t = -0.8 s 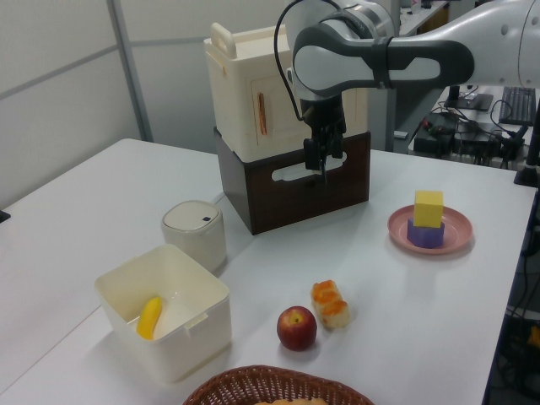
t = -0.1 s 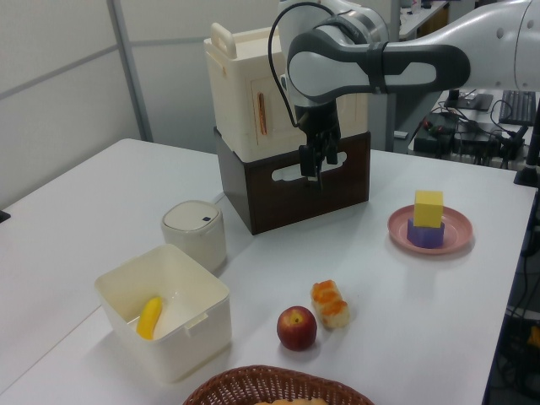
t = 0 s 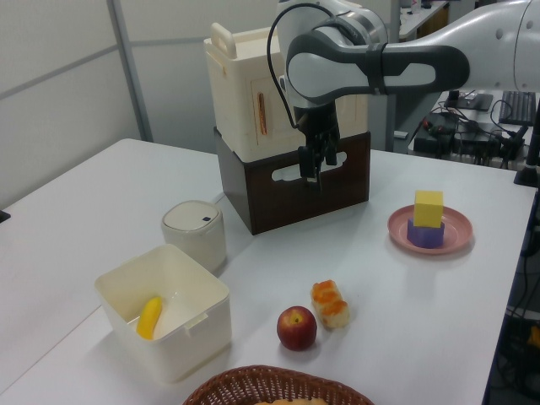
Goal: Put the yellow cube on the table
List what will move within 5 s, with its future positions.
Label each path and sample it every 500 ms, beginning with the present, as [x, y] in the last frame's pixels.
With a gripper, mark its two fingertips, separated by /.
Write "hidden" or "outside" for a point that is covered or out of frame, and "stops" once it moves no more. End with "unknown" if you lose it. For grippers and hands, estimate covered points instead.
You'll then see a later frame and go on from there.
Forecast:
yellow cube: [428, 208] [428, 208] [428, 208] [428, 208] [428, 208] [428, 208] [428, 208] [428, 208] [428, 208] [421, 203] [384, 209]
gripper: [331, 165]/[317, 189] [330, 169]/[316, 193] [330, 173]/[317, 198] [332, 179]/[320, 203] [352, 170]/[342, 193] [410, 160]/[403, 180] [430, 175]/[425, 192] [429, 189]/[426, 206] [429, 194]/[428, 205] [423, 189]/[422, 199] [388, 189]/[385, 199]

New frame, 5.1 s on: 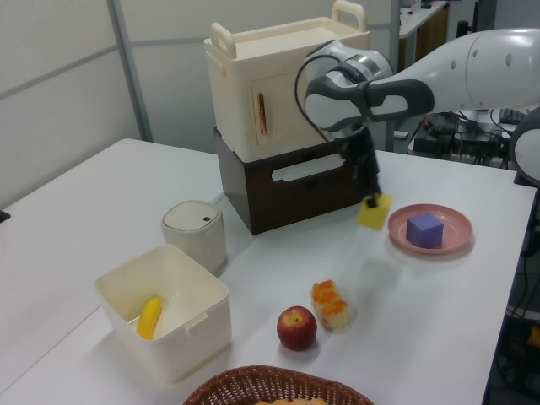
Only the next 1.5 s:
yellow cube: [375, 211] [312, 225] [272, 270] [247, 299]
gripper: [377, 196]/[373, 206] [321, 213]/[310, 224] [309, 192]/[287, 211] unknown

